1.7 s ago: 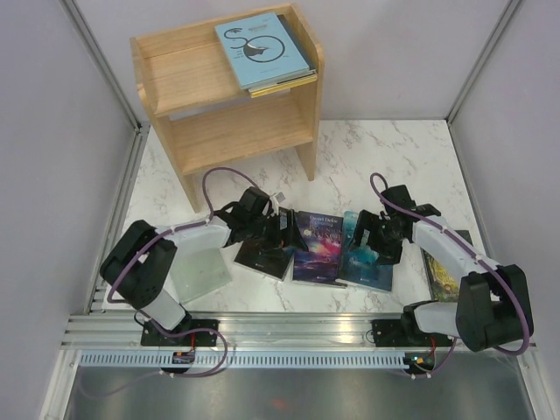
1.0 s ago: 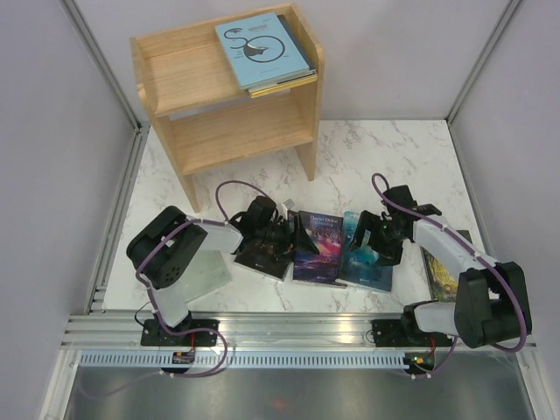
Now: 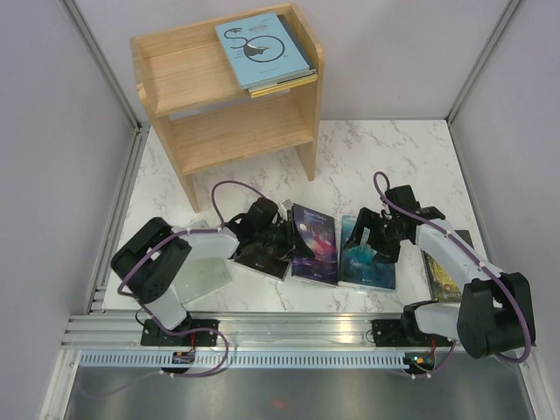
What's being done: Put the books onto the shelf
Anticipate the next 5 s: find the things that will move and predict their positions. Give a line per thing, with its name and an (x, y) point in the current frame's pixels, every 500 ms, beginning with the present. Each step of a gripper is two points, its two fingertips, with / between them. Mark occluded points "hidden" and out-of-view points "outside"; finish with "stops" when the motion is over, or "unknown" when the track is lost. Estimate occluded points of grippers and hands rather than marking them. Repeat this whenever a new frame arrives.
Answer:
purple book: (314, 244) (303, 204) (296, 179) (295, 168) (300, 163) (303, 167) (302, 165) (295, 148) (284, 129) (279, 119) (279, 117)
robot's left gripper: (311, 257)/(314, 256) (304, 221)/(308, 220) (297, 196)/(300, 193) (300, 184)/(301, 181) (306, 179)/(307, 176) (301, 188)/(306, 176) (250, 195)/(261, 182) (240, 205)/(255, 193) (233, 208)/(248, 197) (220, 211)/(237, 201) (219, 211)/(236, 201)
robot's right gripper: (345, 248)/(370, 260) (334, 211)/(352, 226) (332, 187)/(342, 204) (330, 177)/(333, 194) (328, 179)/(328, 185) (328, 185)/(328, 188) (335, 178)/(335, 181) (324, 166)/(324, 169) (301, 143)/(302, 147) (294, 124)/(295, 132) (308, 123)/(310, 147)

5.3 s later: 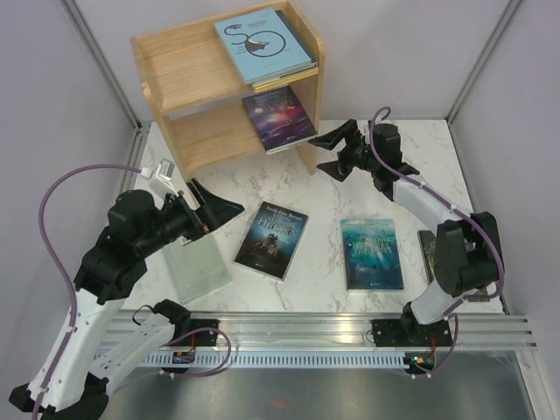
dark blue-black book: (271, 240) (271, 240) (271, 240) (277, 245) (280, 246) (275, 235) (270, 211) (265, 202) (265, 199) (273, 178) (278, 152)
robot's left gripper: (224, 217)/(243, 206) (237, 239)/(263, 230) (240, 239)/(265, 235) (263, 242)/(279, 235) (275, 260)/(276, 258) (272, 247)/(274, 244) (272, 224)/(272, 220) (269, 218)/(268, 214) (267, 217)/(267, 212) (258, 232)/(264, 219) (247, 242)/(255, 232)
robot's right gripper: (310, 143)/(318, 166) (299, 229)/(316, 246) (300, 237)/(319, 253) (289, 237)/(306, 252) (289, 237)/(306, 251) (300, 237)/(319, 250) (298, 225)/(312, 242) (295, 210)/(296, 213) (298, 208)/(299, 211) (305, 211)/(306, 214) (311, 154)/(312, 158)

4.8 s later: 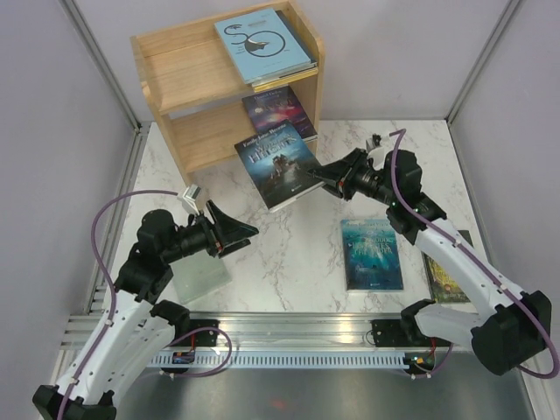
dark blue-black book: (279, 164) (277, 129) (276, 108) (278, 111) stops
teal book: (372, 255) (372, 255) (372, 255) (372, 255) (372, 255) (372, 255) (368, 254) (341, 251) (332, 250) (327, 249) (319, 245)
robot's left gripper: (250, 239)/(257, 229) (246, 246)/(254, 236) (244, 242)/(253, 232) (246, 238)/(257, 227) (248, 239)/(262, 228) (259, 255)/(274, 244) (266, 260)/(281, 250) (266, 273)/(283, 263) (283, 246)/(301, 237) (311, 260)/(323, 254) (314, 262)/(318, 259)
robot's right gripper: (309, 172)/(310, 176) (302, 133)/(303, 137) (301, 117)/(301, 121) (309, 106)/(311, 129) (341, 131)/(350, 155) (383, 217)/(404, 237) (374, 239)/(394, 258) (340, 246)/(360, 263) (338, 242)/(360, 258) (330, 233)/(350, 250) (325, 230)/(343, 247)

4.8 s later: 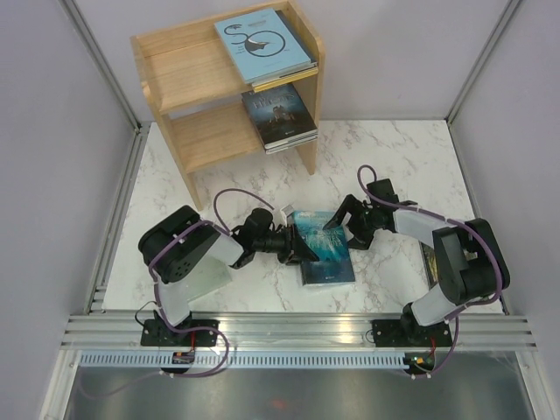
teal book: (322, 248) (313, 238) (304, 229) (295, 220) (291, 208) (290, 199) (282, 181) (278, 135) (277, 105) (277, 105) (280, 109)
robot's left gripper: (315, 262)/(318, 260) (302, 264)/(306, 261) (297, 244)/(300, 241) (292, 236)/(295, 233) (290, 223)/(292, 220) (293, 215)/(295, 209) (264, 218)/(276, 210) (244, 230)/(260, 222) (232, 233)/(248, 226) (228, 233)/(245, 226) (224, 232)/(245, 223)
robot's right gripper: (325, 230)/(343, 246) (326, 233)/(346, 250) (326, 224)/(343, 241) (318, 226)/(328, 244) (315, 217)/(316, 225) (311, 209)/(311, 215) (302, 188)/(302, 194) (293, 145)/(293, 152) (293, 112)/(293, 119) (294, 97)/(295, 122) (307, 113)/(312, 138)

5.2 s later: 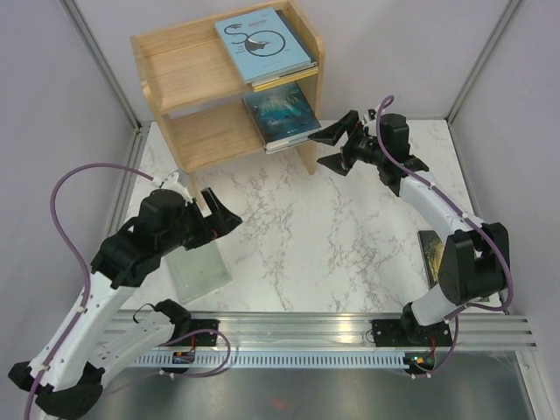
pale green book: (195, 261) (195, 261) (195, 261) (199, 259) (219, 254) (240, 247) (260, 241) (270, 239) (277, 247) (281, 255) (282, 250)
robot's left gripper: (214, 231)/(239, 219) (173, 243)/(195, 220) (159, 262)/(176, 237) (166, 264)/(181, 241) (187, 254)/(206, 235) (218, 255)/(240, 241) (243, 247)/(266, 235) (245, 248)/(267, 237) (252, 251)/(271, 241) (257, 252)/(273, 243) (249, 250)/(265, 242)
robot's right gripper: (311, 137)/(319, 159) (281, 178)/(294, 193) (274, 215)/(290, 228) (278, 219)/(295, 232) (286, 232)/(304, 245) (287, 233)/(305, 246) (292, 233)/(311, 246) (293, 218)/(312, 228) (268, 238)/(284, 246) (277, 255)/(280, 257) (284, 259)/(287, 261)

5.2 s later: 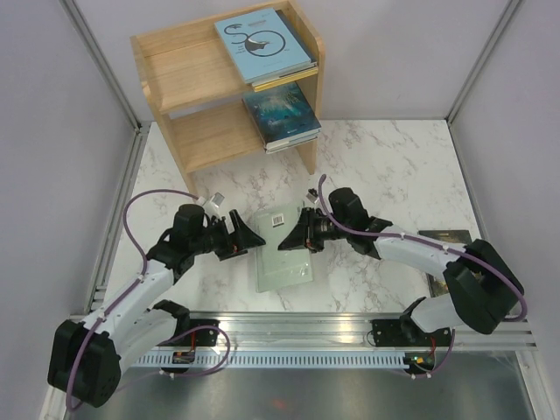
pale green book: (282, 247) (281, 237) (279, 229) (277, 222) (272, 204) (267, 187) (264, 166) (265, 122) (266, 79) (268, 42) (272, 45)
robot's left gripper: (247, 249)/(264, 241) (262, 228)/(266, 225) (266, 224)/(267, 223) (264, 209)/(265, 207) (252, 174)/(254, 172) (250, 174)/(251, 172) (244, 160)/(246, 157) (228, 164)/(242, 158) (219, 171)/(233, 168) (214, 170)/(231, 166) (219, 165)/(237, 160)
robot's right gripper: (279, 249)/(283, 250) (277, 239)/(278, 242) (278, 237)/(278, 239) (277, 231)/(278, 242) (278, 219)/(277, 230) (280, 216)/(280, 218) (286, 192)/(286, 194) (301, 120)/(301, 124) (292, 62)/(292, 67) (288, 40)/(289, 61) (295, 56)/(296, 79)

